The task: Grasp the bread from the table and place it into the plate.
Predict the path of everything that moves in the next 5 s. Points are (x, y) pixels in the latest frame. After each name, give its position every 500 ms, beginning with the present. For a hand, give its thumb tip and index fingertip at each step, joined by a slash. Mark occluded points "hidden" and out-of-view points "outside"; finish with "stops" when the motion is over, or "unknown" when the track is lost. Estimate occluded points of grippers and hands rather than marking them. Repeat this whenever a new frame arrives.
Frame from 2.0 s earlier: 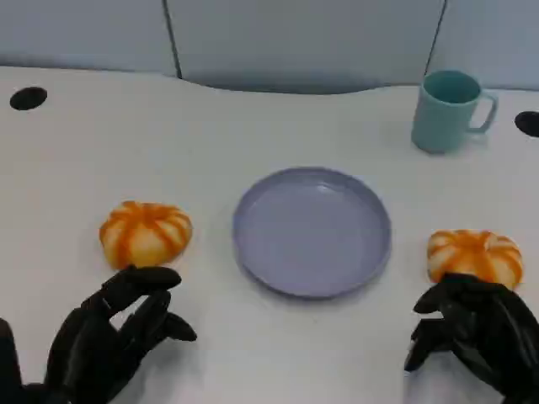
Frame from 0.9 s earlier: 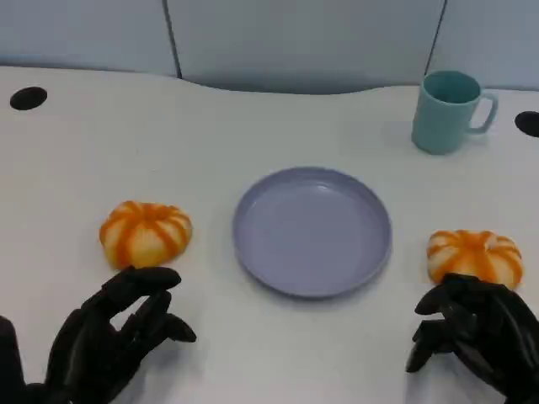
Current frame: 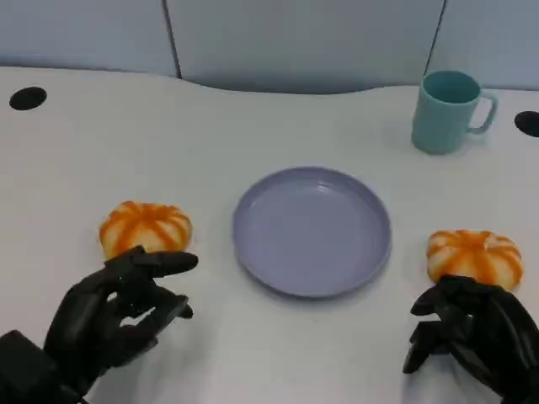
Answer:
orange striped bread roll: (146, 235) (146, 235) (146, 235) (146, 235) (146, 235) (146, 235) (146, 235) (148, 233) (148, 231) (149, 237) (160, 206)
left robot hand: (185, 299)/(197, 260) (190, 316)/(204, 241) (162, 300)/(185, 198) (151, 275)/(180, 173) (141, 258)/(161, 177) (140, 255)/(160, 194) (142, 254)/(158, 211) (144, 255)/(159, 211) (144, 259)/(163, 212) (146, 264)/(163, 218) (163, 240)/(171, 189)
right robot hand: (440, 309)/(412, 312) (435, 306)/(406, 310) (430, 308)/(402, 313) (428, 306)/(401, 312) (428, 307)/(400, 312) (431, 308)/(404, 314) (439, 313)/(411, 318) (445, 319)/(417, 324) (448, 323)/(419, 328) (448, 323)/(419, 329) (443, 322)/(414, 327)

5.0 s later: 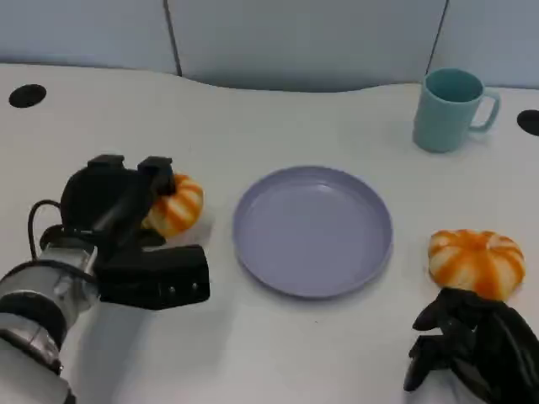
orange striped bread roll: (160, 206) (187, 162) (257, 166) (301, 179) (304, 195) (307, 214) (295, 227) (286, 234) stops
left robot hand: (163, 240)/(171, 189) (186, 199)/(195, 148) (249, 202)/(266, 152) (287, 215)/(309, 166) (289, 229)/(313, 182) (288, 237)/(321, 197) (288, 231)/(325, 183) (300, 204)/(327, 144) (280, 190)/(300, 125) (251, 188)/(268, 124) (220, 216)/(237, 166)
right robot hand: (443, 322)/(414, 327) (438, 319)/(409, 326) (437, 319)/(409, 326) (435, 320)/(407, 327) (431, 318)/(403, 326) (429, 318)/(401, 326) (428, 315)/(400, 322) (427, 313)/(400, 319) (430, 310)/(403, 316) (432, 307)/(406, 313) (430, 304)/(405, 311)

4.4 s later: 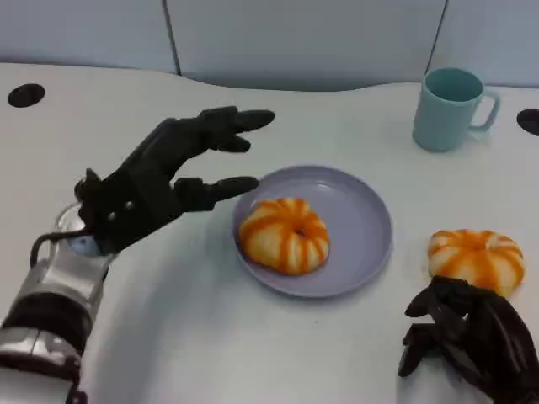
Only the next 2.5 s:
left robot hand: (258, 182)/(274, 115) (226, 210)/(243, 158) (194, 239)/(212, 200) (163, 268)/(181, 242) (166, 287)/(184, 272) (168, 298)/(186, 290)

